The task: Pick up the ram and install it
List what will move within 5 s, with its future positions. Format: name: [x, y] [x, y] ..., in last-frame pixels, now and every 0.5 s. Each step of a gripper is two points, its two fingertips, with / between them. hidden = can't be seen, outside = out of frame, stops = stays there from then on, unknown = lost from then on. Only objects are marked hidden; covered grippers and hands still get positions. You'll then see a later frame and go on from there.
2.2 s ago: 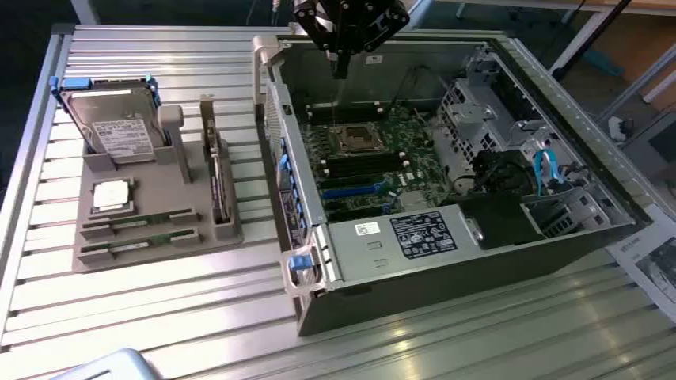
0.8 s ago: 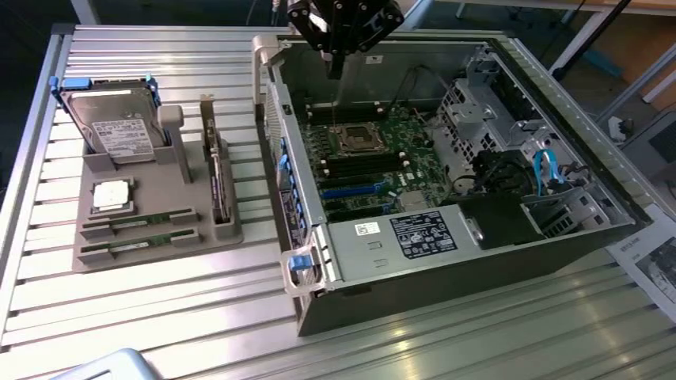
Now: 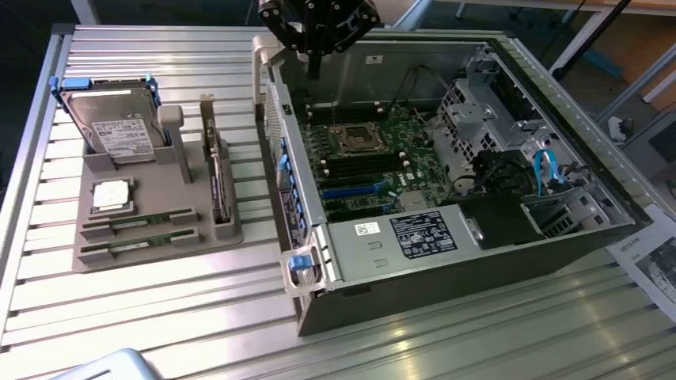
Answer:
gripper: [289, 113]/[289, 113] [276, 113]/[276, 113] [260, 112]/[260, 112] [241, 111]/[241, 111] [221, 111]/[221, 111] [190, 109]/[190, 109] [168, 108]/[168, 108] [146, 107]/[146, 107] [126, 107]/[125, 107] [110, 106]/[110, 106] [108, 106]/[107, 106]

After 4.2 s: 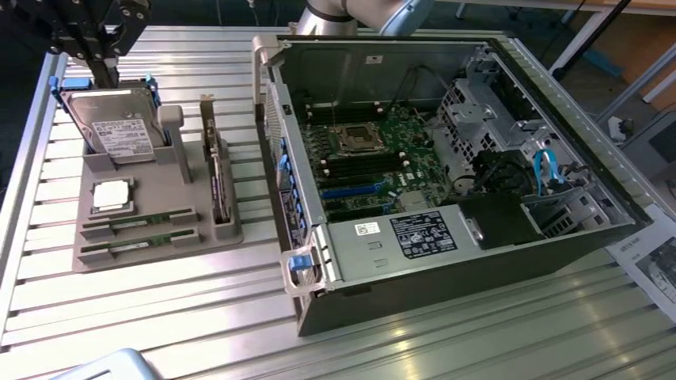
gripper: [118, 106]/[118, 106] [108, 106]/[107, 106] [108, 106]/[107, 106] [108, 106]/[107, 106] [107, 106]/[107, 106] [103, 111]/[103, 111] [98, 117]/[98, 117] [94, 122]/[94, 122] stops

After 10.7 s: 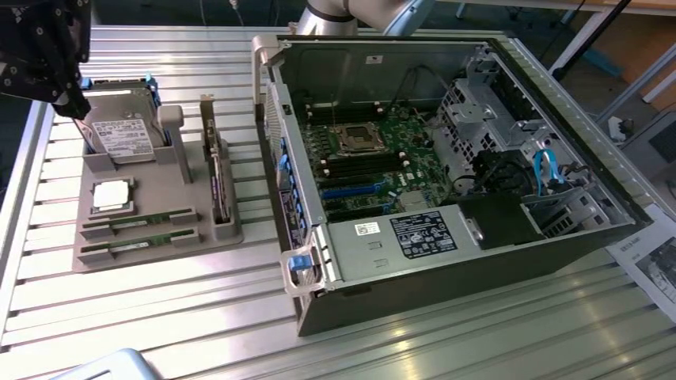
gripper: [83, 123]/[83, 123] [82, 123]/[82, 124] [81, 124]/[81, 124] [80, 124]/[80, 124] [80, 124]/[80, 124] [80, 124]/[80, 124] [80, 126]/[80, 126] [83, 131]/[83, 131] [85, 138]/[85, 138] [89, 147]/[89, 147] [92, 155]/[92, 155]

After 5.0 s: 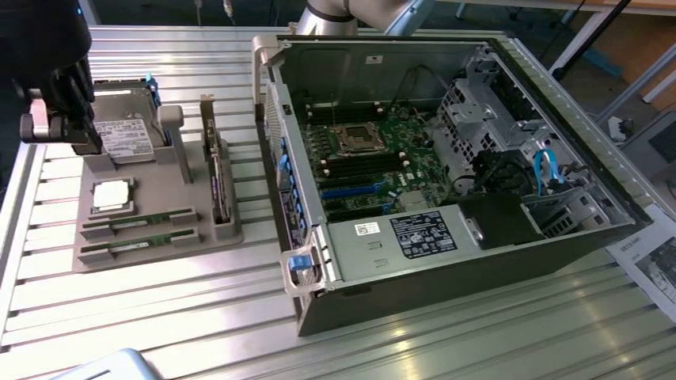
gripper: [92, 155]/[92, 155] [94, 161]/[94, 162] [97, 168]/[97, 168] [100, 174]/[100, 174] [101, 177]/[101, 177] [101, 178]/[100, 178] [96, 184]/[96, 184] [92, 190]/[92, 190] [90, 193]/[90, 193] [93, 194]/[93, 194] [101, 197]/[101, 197]

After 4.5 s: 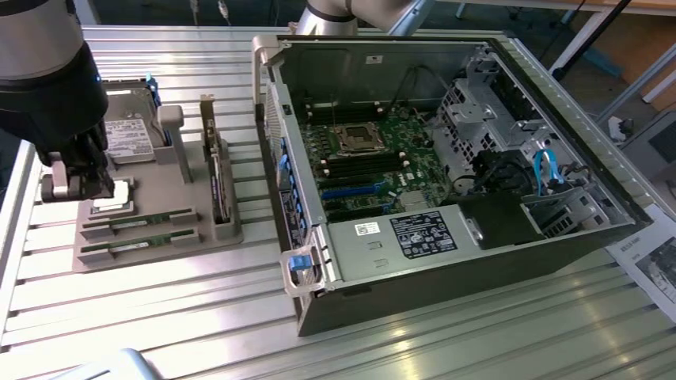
gripper: [93, 194]/[93, 194] [101, 197]/[101, 197] [111, 199]/[110, 199] [113, 199]/[113, 199] [115, 205]/[115, 205] [118, 211]/[118, 212] [121, 220]/[121, 220] [123, 225]/[123, 225] [125, 230]/[125, 230] stops

